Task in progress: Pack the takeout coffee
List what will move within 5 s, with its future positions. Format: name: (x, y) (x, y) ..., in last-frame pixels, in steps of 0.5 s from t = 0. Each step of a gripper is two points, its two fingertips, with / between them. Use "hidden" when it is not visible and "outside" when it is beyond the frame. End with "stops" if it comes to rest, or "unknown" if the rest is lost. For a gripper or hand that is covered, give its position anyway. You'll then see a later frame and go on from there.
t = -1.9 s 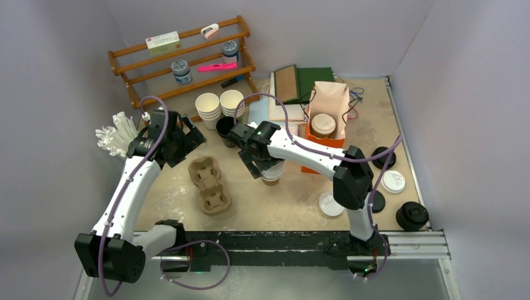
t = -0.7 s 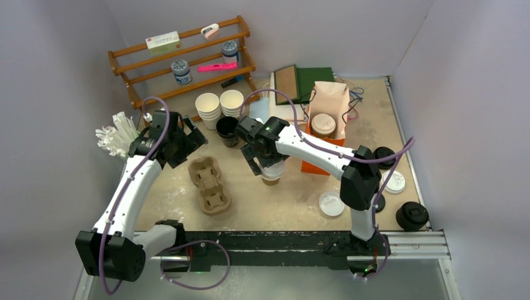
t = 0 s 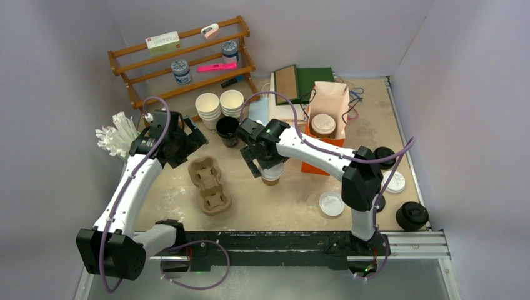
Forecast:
left gripper: (208, 142)/(196, 126) (209, 144)/(200, 129) (211, 149)/(210, 136) (214, 154)/(221, 142) (220, 159)/(231, 149) (232, 161)/(240, 155) (242, 165)/(248, 160) (245, 166)/(250, 162) (248, 168)/(253, 164) (252, 168)/(256, 164) (254, 168)/(257, 164)

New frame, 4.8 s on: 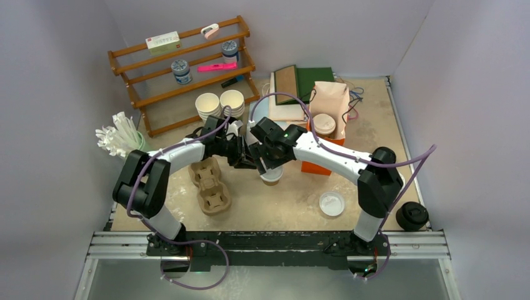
left gripper: (254, 168)/(258, 164) (253, 166)/(257, 162) (251, 165)/(256, 161) (252, 161)/(257, 156) (258, 154)/(263, 150) (259, 156)/(263, 153) (257, 161)/(261, 157) (256, 163)/(260, 159) (256, 163)/(260, 160) (254, 166)/(258, 163) (252, 170)/(256, 167)
right gripper: (262, 174)/(286, 162) (263, 173)/(285, 161) (263, 172)/(283, 160) (266, 168)/(283, 159) (273, 167)/(287, 166) (276, 170)/(289, 173) (274, 170)/(289, 175) (274, 171)/(290, 176) (274, 172)/(290, 177) (272, 170)/(289, 172) (268, 168)/(287, 167)

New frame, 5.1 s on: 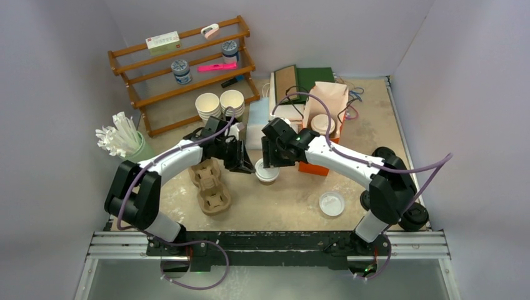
brown coffee cup with white lid: (267, 172) (267, 172) (267, 172) (267, 172) (267, 172) (267, 172) (268, 173) (276, 165) (297, 141) (317, 117) (326, 112)
left gripper: (251, 173)/(255, 170) (248, 176)/(253, 173) (232, 159)/(240, 154) (229, 159)/(236, 154) (229, 160)/(236, 155) (229, 160)/(236, 155) (228, 160)/(235, 155) (236, 153)/(244, 147) (260, 130)/(268, 123) (284, 107)/(292, 98) (296, 98)/(303, 91)
right gripper: (265, 167)/(286, 166) (261, 167)/(282, 162) (260, 169)/(282, 163) (252, 172)/(278, 164) (254, 173)/(279, 165) (255, 173)/(279, 165) (255, 174)/(280, 165) (264, 169)/(288, 157) (290, 152)/(309, 131) (316, 135)/(330, 106) (324, 126)/(339, 106)

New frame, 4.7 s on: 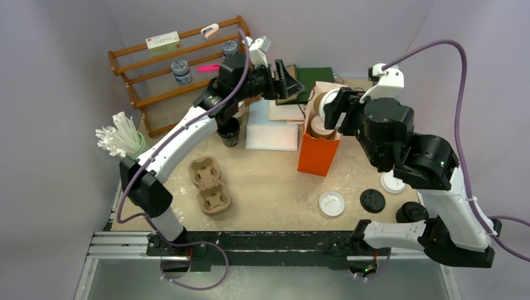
brown coffee cup with white lid: (327, 105) (326, 118) (322, 128) (314, 133) (309, 134) (308, 136) (308, 138) (308, 138) (298, 134) (294, 140) (295, 151)
orange paper bag: (322, 130) (322, 131) (317, 138) (297, 157) (292, 167) (297, 170) (299, 172) (299, 172) (295, 167) (293, 163) (292, 160)
lidded coffee cup in pulp carrier: (323, 127) (322, 129) (317, 137) (300, 155) (293, 165) (294, 167) (295, 168) (295, 168) (289, 162) (286, 156) (283, 151)
left gripper: (296, 96)/(304, 87) (296, 100)/(301, 95) (292, 108)/(295, 105) (279, 125)/(282, 122) (277, 130)/(282, 126) (279, 127)/(285, 123) (284, 128)/(291, 125) (285, 132)/(291, 129) (278, 128)/(284, 126) (274, 127)/(279, 125) (272, 128)/(276, 125)
right gripper: (328, 127)/(340, 94) (321, 125)/(339, 117) (314, 126)/(336, 131) (308, 129)/(330, 131) (306, 131)/(327, 131) (306, 134)/(327, 133) (306, 135)/(327, 134) (306, 134)/(327, 134) (295, 131)/(316, 129) (290, 140)/(311, 138) (289, 155)/(309, 151)

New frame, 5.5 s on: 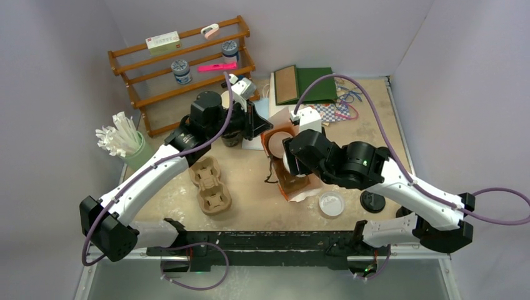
orange paper bag: (291, 156) (291, 154) (286, 153) (286, 151) (286, 150) (286, 149) (285, 147) (285, 144) (286, 139) (286, 134) (289, 129)
lidded coffee cup in pulp carrier: (281, 146) (282, 138) hidden (289, 128) hidden hidden hidden hidden hidden (281, 120) (281, 119)
left gripper: (269, 128)/(273, 125) (273, 127)/(277, 124) (269, 131)/(274, 126) (266, 129)/(271, 124) (270, 126)/(274, 121) (273, 125)/(277, 121) (273, 124)/(277, 120) (273, 121)/(277, 117) (272, 115)/(277, 112) (272, 109)/(276, 106) (272, 101)/(276, 98)
right gripper: (288, 172)/(307, 166) (288, 179)/(307, 171) (278, 174)/(297, 168) (275, 172)/(295, 166) (278, 170)/(297, 165) (281, 168)/(299, 163) (282, 167)/(300, 162) (282, 164)/(301, 159) (282, 158)/(300, 153) (281, 152)/(300, 147) (279, 144)/(298, 141)

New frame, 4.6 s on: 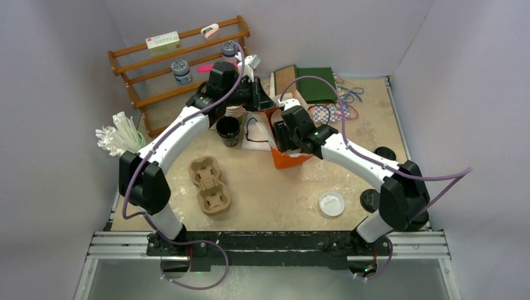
orange paper bag: (287, 133) (289, 128) (290, 130) (295, 138) stops
lidded coffee cup in pulp carrier: (281, 120) (281, 119) (281, 120) (286, 129) (287, 131) stops
left gripper: (272, 108)/(276, 104) (272, 100)/(277, 97) (273, 99)/(277, 96) (274, 103)/(279, 100) (273, 102)/(282, 99) (271, 101)/(283, 96) (217, 103)/(230, 95) (156, 113)/(169, 105) (142, 117)/(155, 111) (140, 117)/(153, 112) (139, 122)/(153, 117)
right gripper: (281, 150)/(300, 146) (279, 143)/(298, 140) (279, 142)/(299, 139) (282, 141)/(305, 134) (286, 129)/(307, 125) (291, 118)/(311, 116) (294, 117)/(313, 118) (291, 119)/(311, 121) stops

